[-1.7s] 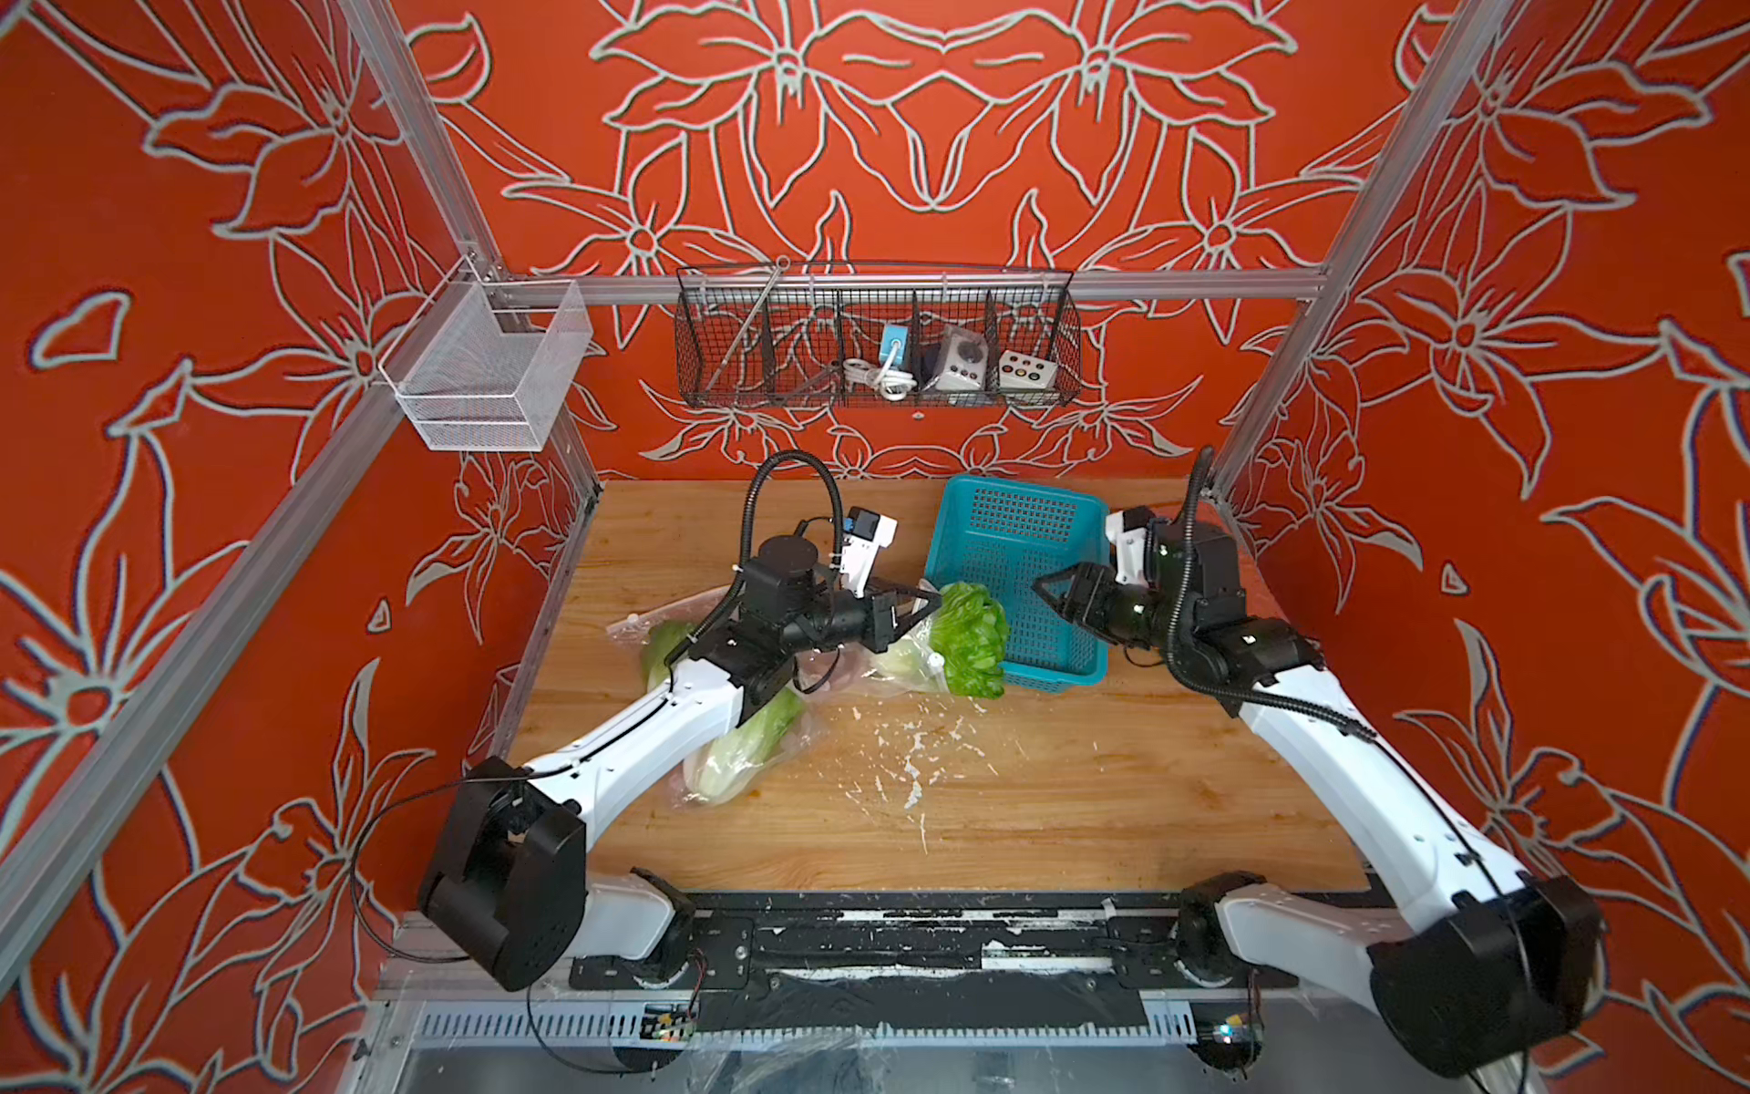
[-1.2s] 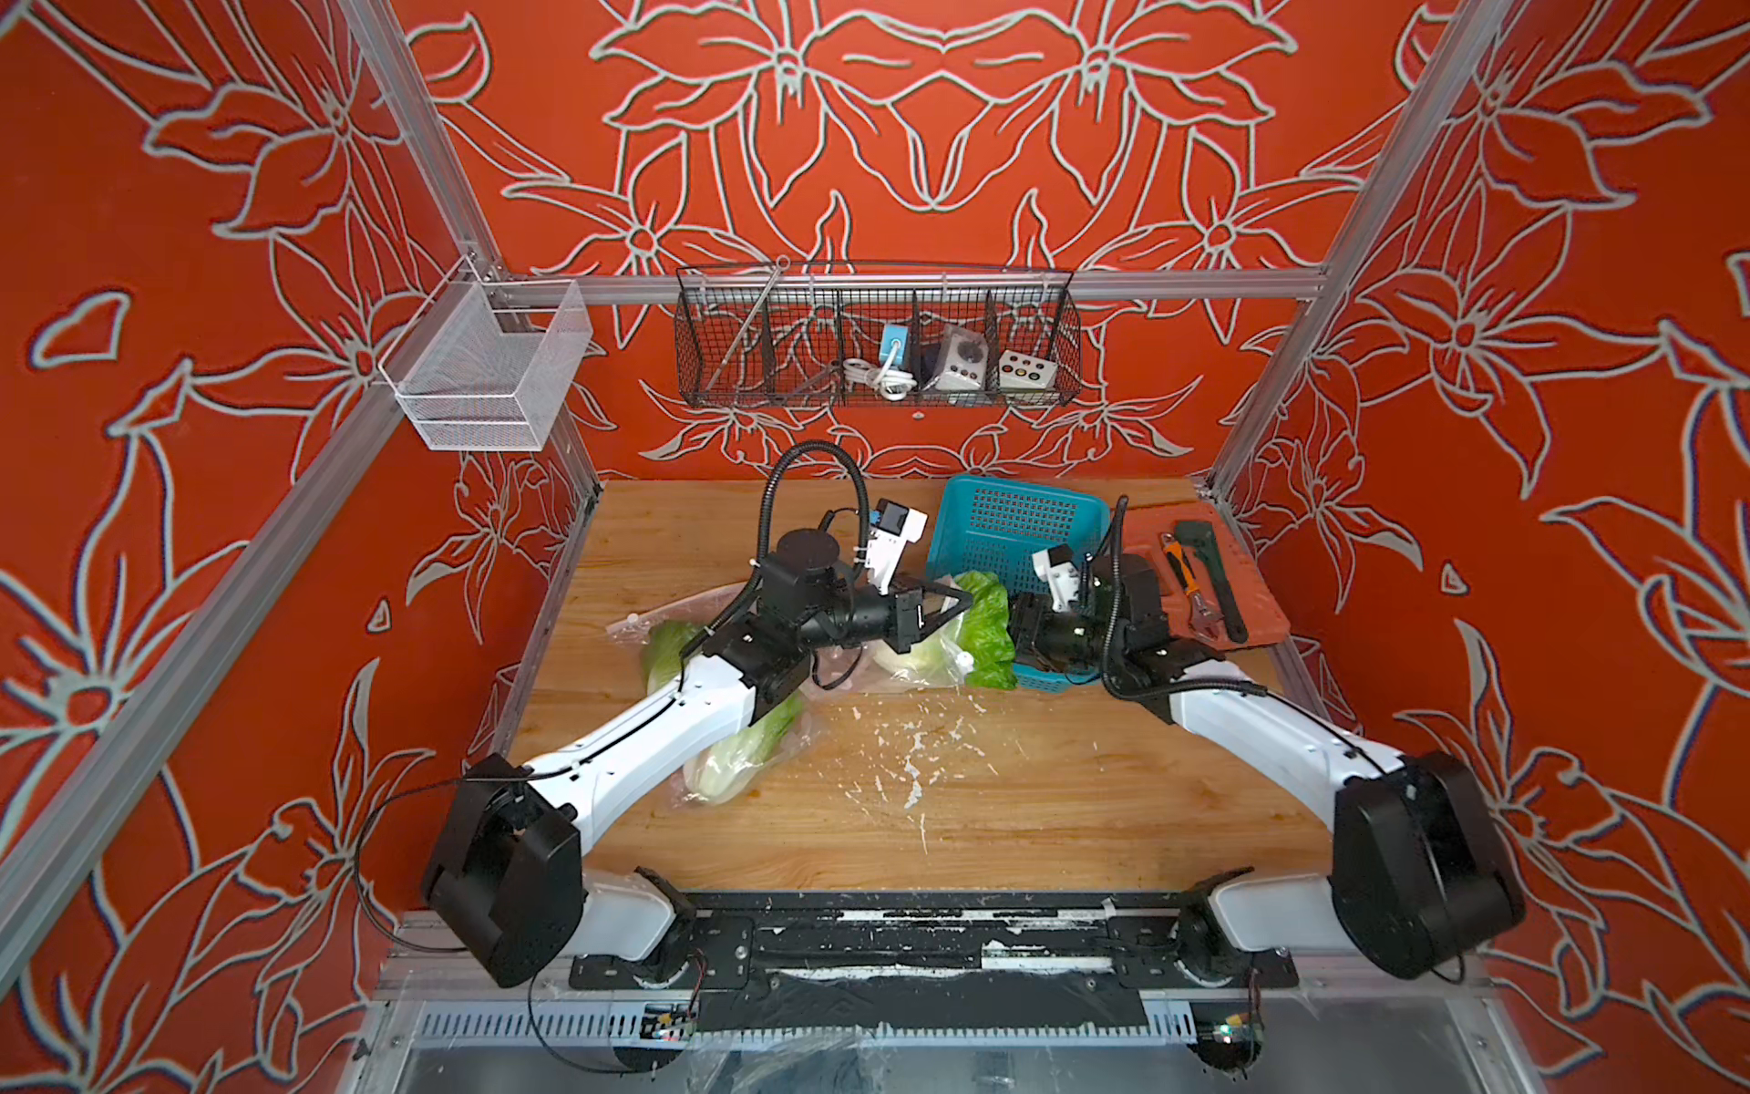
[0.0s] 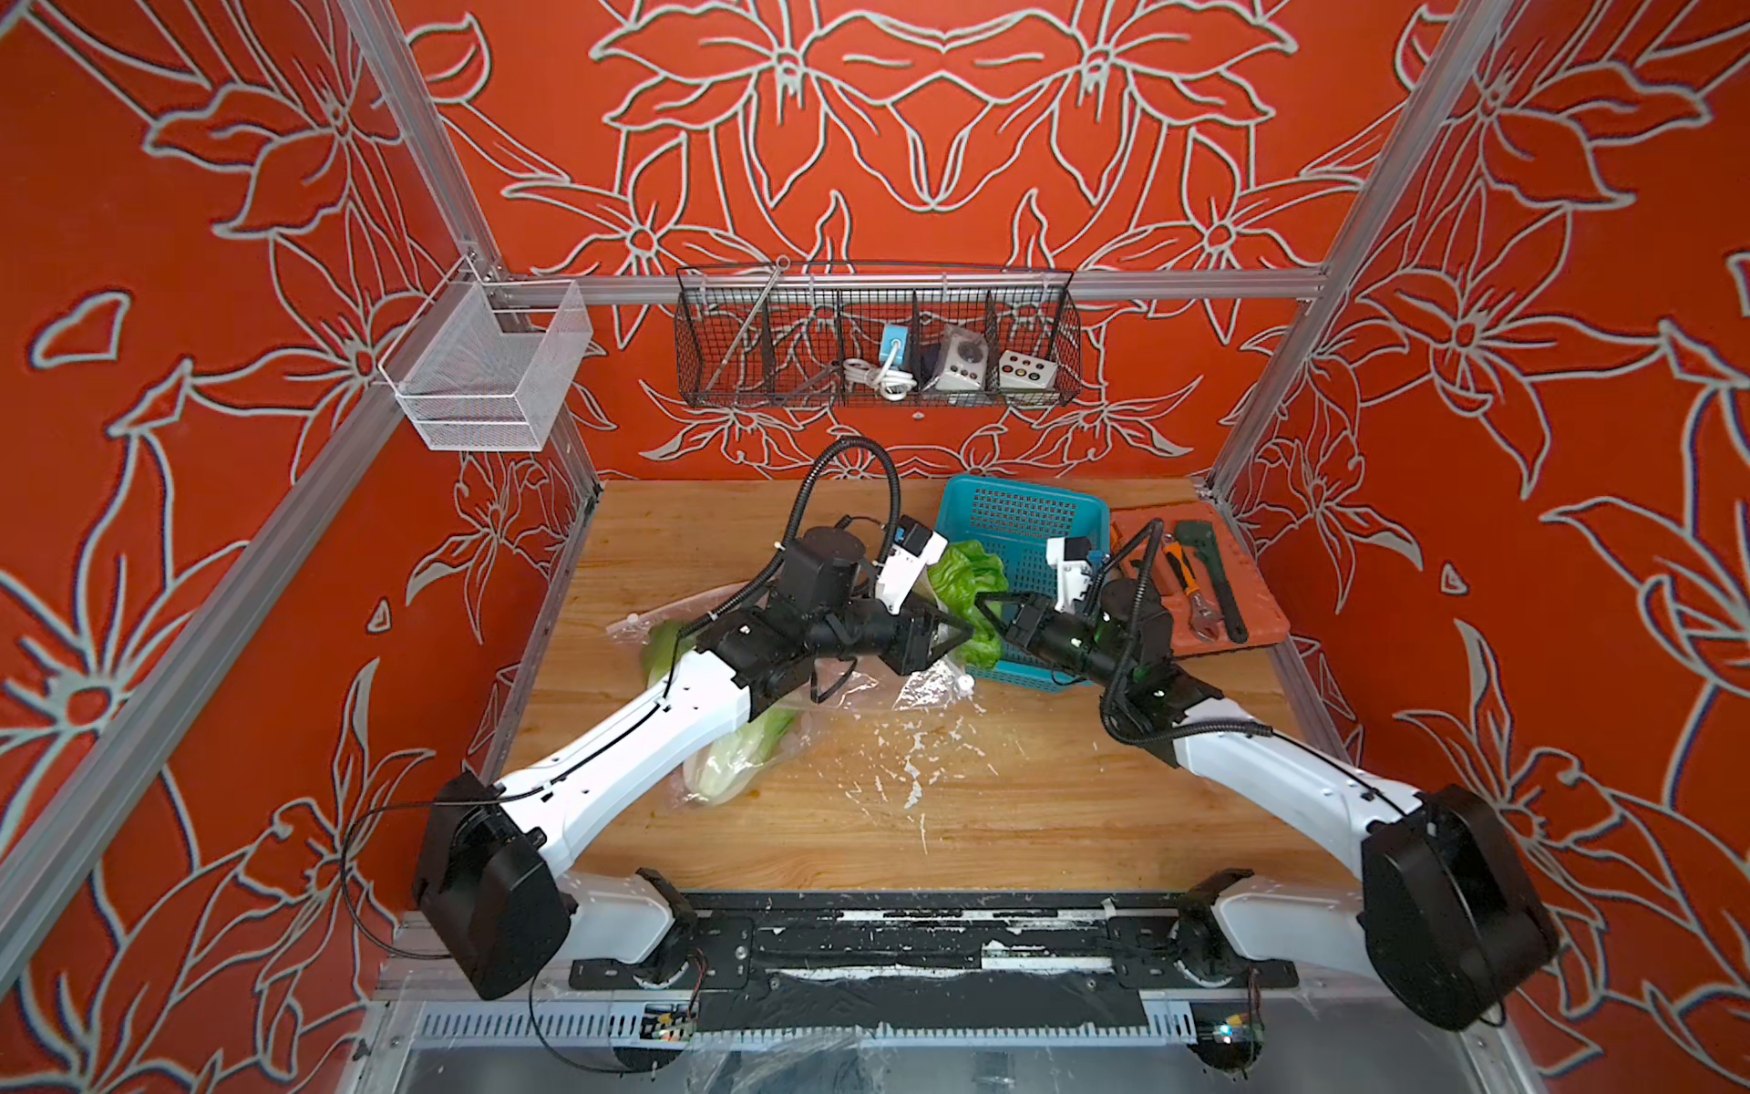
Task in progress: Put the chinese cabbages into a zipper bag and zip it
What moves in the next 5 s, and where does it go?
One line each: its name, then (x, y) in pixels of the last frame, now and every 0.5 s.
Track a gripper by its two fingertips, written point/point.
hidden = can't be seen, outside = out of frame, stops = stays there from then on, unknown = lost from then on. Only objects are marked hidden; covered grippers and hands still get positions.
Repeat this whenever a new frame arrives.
clear zipper bag: (889, 686) (875, 685) (868, 684) (864, 683) (864, 681) (864, 679) (866, 678) (867, 677) (866, 672) (869, 661) (890, 631)
robot's left gripper: (951, 616)/(970, 630) (893, 565)/(925, 576) (906, 606)/(924, 613) (922, 582)/(923, 582) (903, 613)/(924, 620) (923, 597)/(924, 598) (890, 604)/(916, 613) (886, 627)/(921, 633) (898, 630)/(914, 632) (908, 605)/(909, 605) (951, 581)/(951, 581)

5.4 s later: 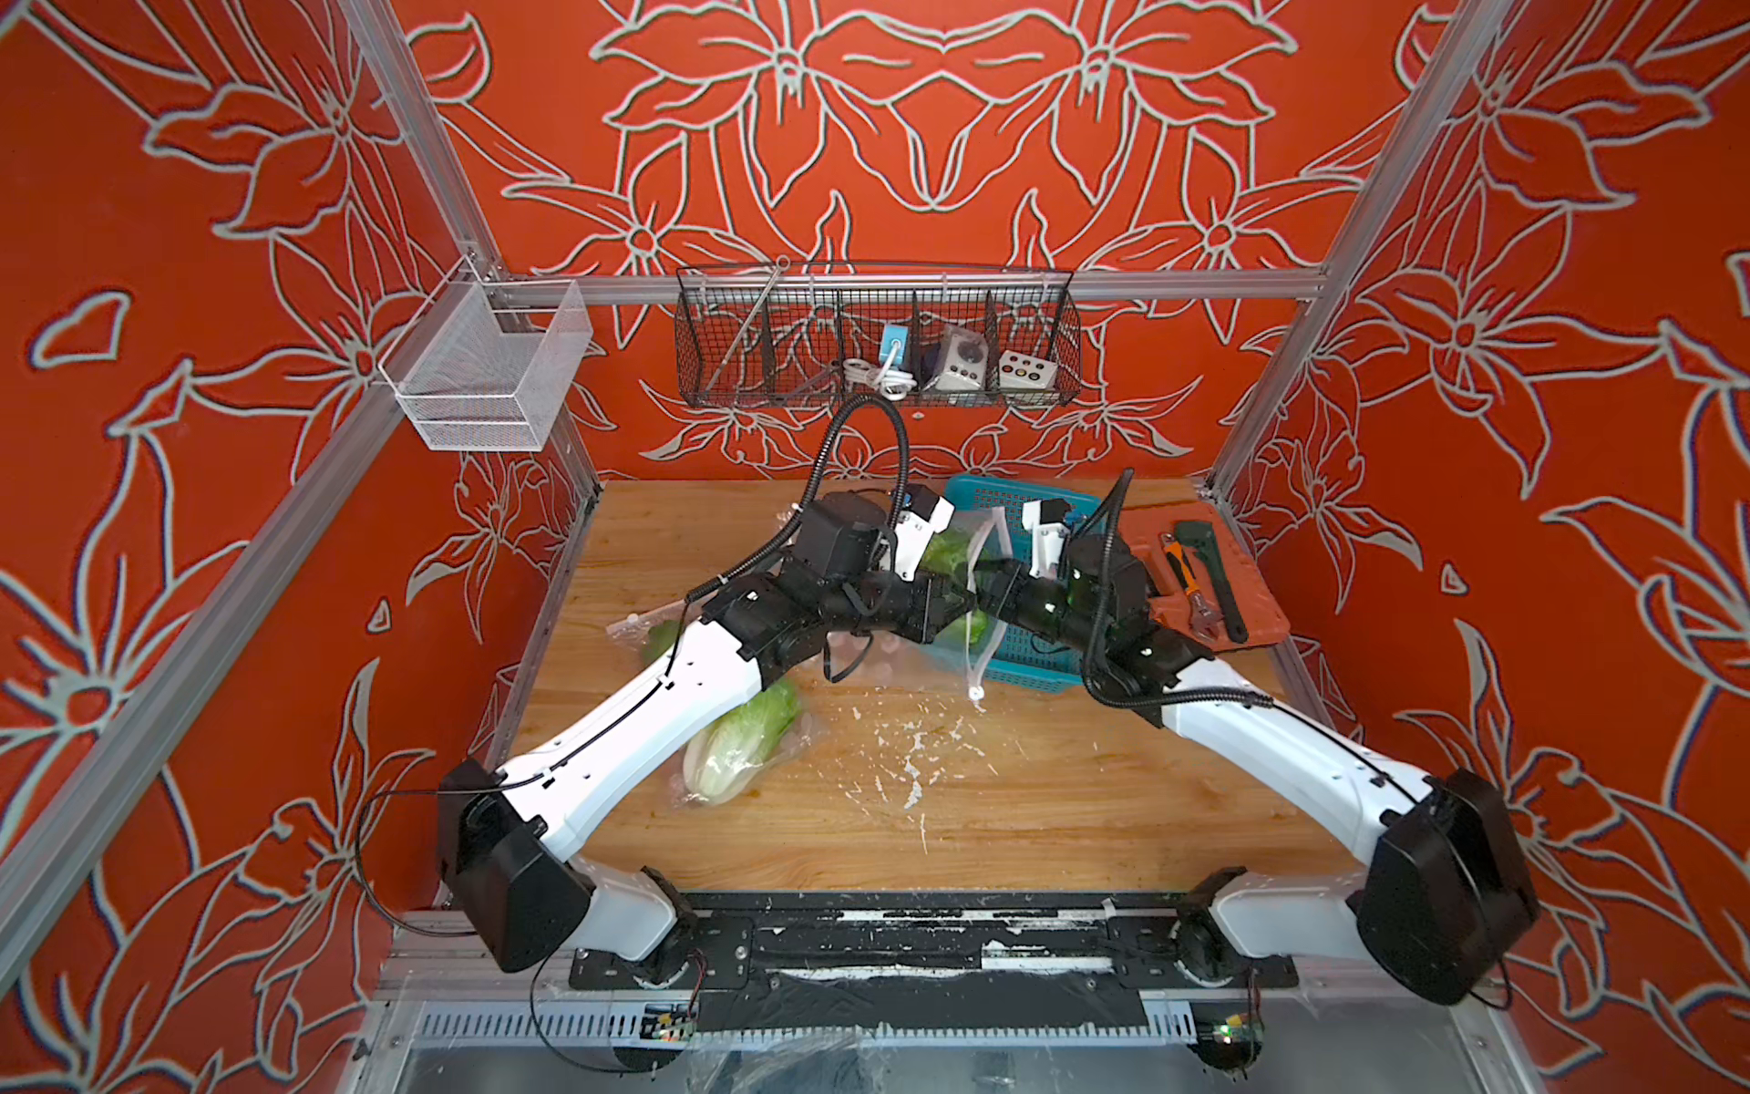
chinese cabbage: (943, 591) (892, 632) (875, 643) (869, 646) (854, 676) (886, 671) (884, 674) (883, 676) (883, 676) (908, 671) (922, 671)
clear zipper bag: (908, 607) (906, 615) (905, 618) (898, 620) (874, 631) (912, 625) (917, 620) (919, 618) (919, 618) (925, 618) (932, 635)
robot's left gripper: (975, 601)/(975, 601) (929, 566)/(929, 566) (931, 563)/(931, 563) (911, 551)/(911, 551) (848, 556)/(859, 554) (890, 504)/(921, 517) (861, 531)/(893, 536) (867, 528)/(897, 534) (874, 529)/(903, 536) (872, 491)/(904, 504) (978, 493)/(1000, 526)
robot's right gripper: (956, 570)/(958, 571) (963, 588)/(989, 593) (971, 654)/(1003, 650) (945, 629)/(948, 628) (929, 598)/(932, 595) (985, 587)/(989, 585) (1010, 591)/(1036, 579) (1016, 571)/(1035, 564) (1008, 556)/(1016, 554) (1005, 535)/(1005, 534) (1003, 552)/(1003, 551)

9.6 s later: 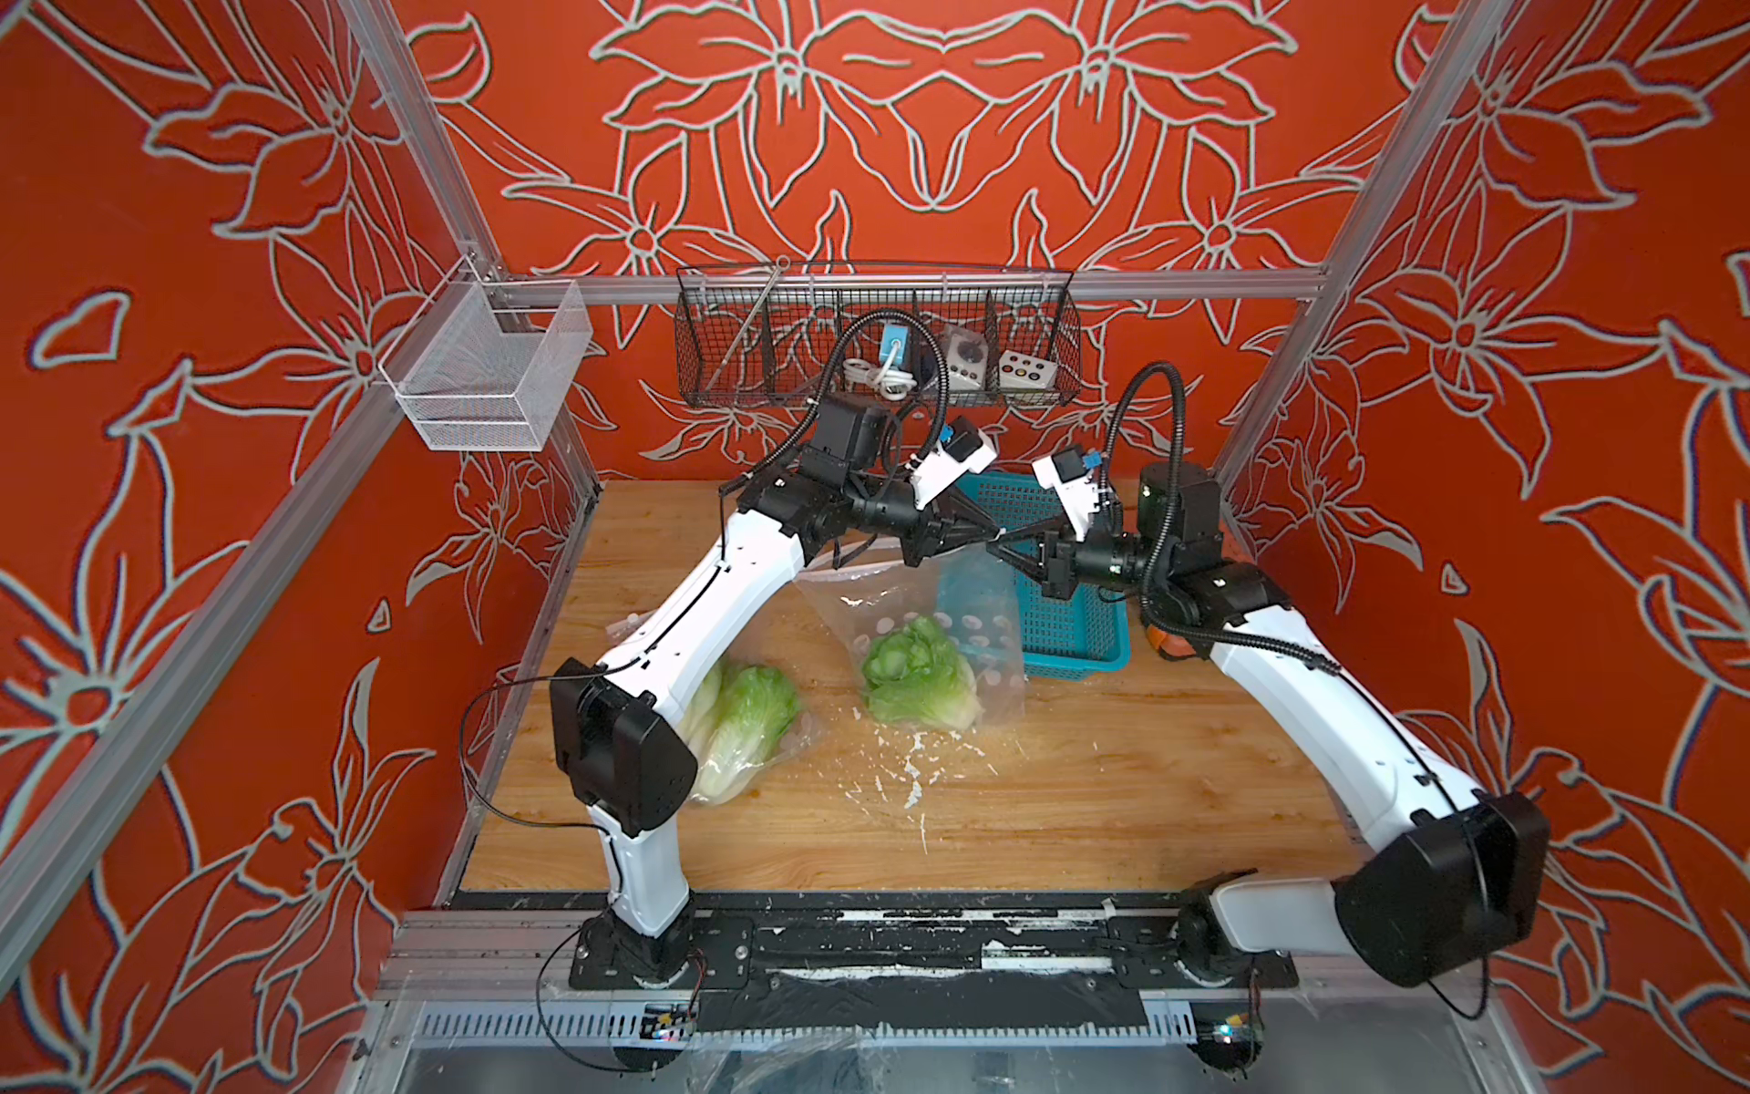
chinese cabbage: (919, 676) (919, 676) (919, 676) (919, 676) (917, 678) (928, 673) (942, 677) (931, 680) (877, 672) (869, 666) (859, 652)
clear zipper bag: (927, 635) (925, 635) (922, 635) (921, 635) (917, 639) (936, 630) (960, 623) (940, 618) (864, 611) stops
robot's left gripper: (995, 528)/(997, 533) (996, 528)/(999, 538) (988, 524)/(993, 538) (990, 530)/(991, 535) (980, 539)/(981, 544) (930, 538)/(932, 543) (873, 550)/(877, 554) (840, 544)/(845, 546) (757, 548)/(765, 548) (730, 552)/(758, 549) (760, 613)/(793, 613)
robot's right gripper: (986, 545)/(986, 545) (981, 547)/(981, 546) (980, 548)/(980, 548) (979, 548)/(980, 547) (982, 555)/(983, 554) (1012, 539)/(1012, 539) (1045, 525)/(1046, 525) (1036, 603)/(1068, 601) (916, 654)/(938, 648) (927, 661)/(962, 644) (868, 696)/(898, 679)

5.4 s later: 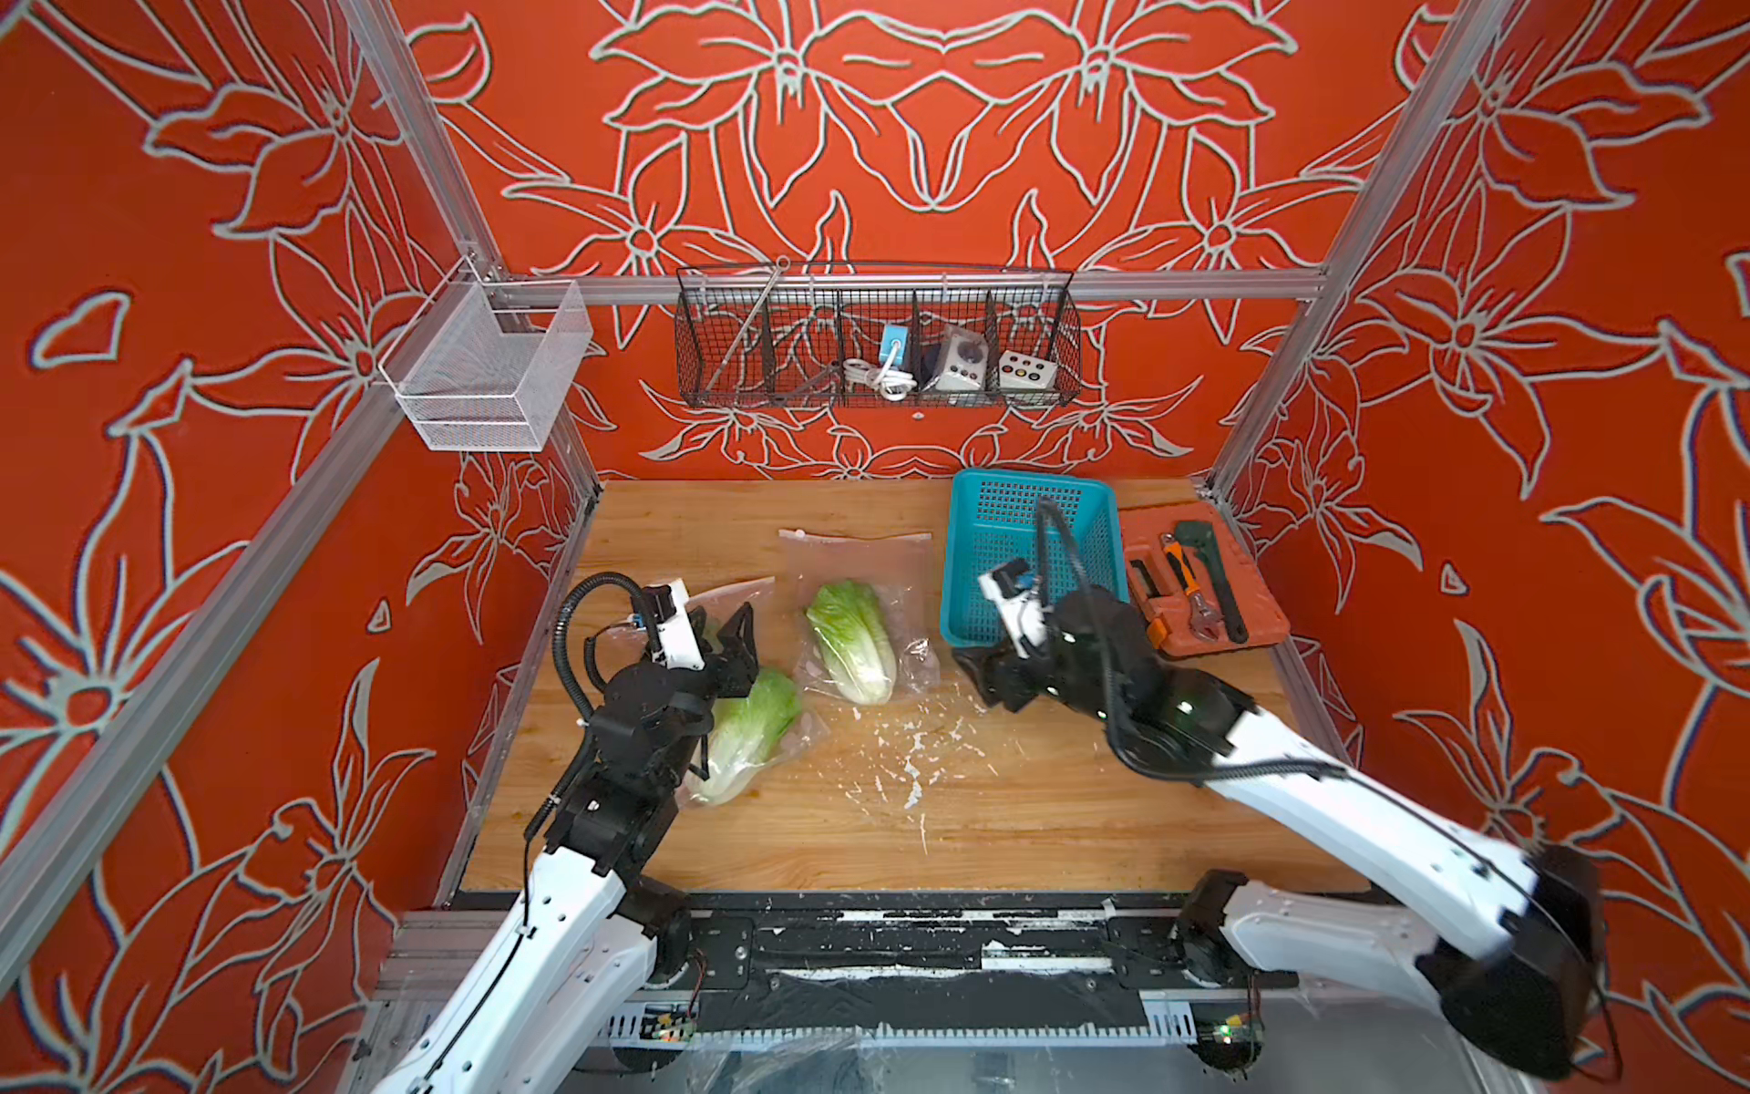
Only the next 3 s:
robot's left gripper: (706, 609)/(749, 606) (648, 666)/(691, 650) (630, 685)/(671, 666) (643, 671)/(688, 655) (661, 655)/(726, 643) stops
robot's right gripper: (953, 652)/(996, 623) (1160, 639)/(1227, 649) (1161, 647)/(1221, 660) (1160, 641)/(1217, 653) (1137, 643)/(1209, 652) stops

